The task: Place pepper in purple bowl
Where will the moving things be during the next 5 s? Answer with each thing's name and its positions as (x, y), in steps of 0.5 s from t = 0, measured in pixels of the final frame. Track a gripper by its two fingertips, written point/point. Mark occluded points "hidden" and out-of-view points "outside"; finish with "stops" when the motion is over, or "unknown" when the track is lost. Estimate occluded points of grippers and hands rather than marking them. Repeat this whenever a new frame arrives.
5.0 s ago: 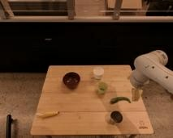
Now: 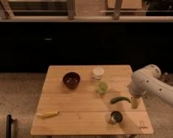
robot's right gripper: (134, 106)/(129, 87) (133, 105)/(128, 86) (131, 105)/(127, 87) (130, 104)/(126, 86) (130, 102)/(126, 84) (129, 100)/(126, 83) (128, 101)/(125, 84) (127, 104)/(122, 87) (127, 106)/(121, 89) stops

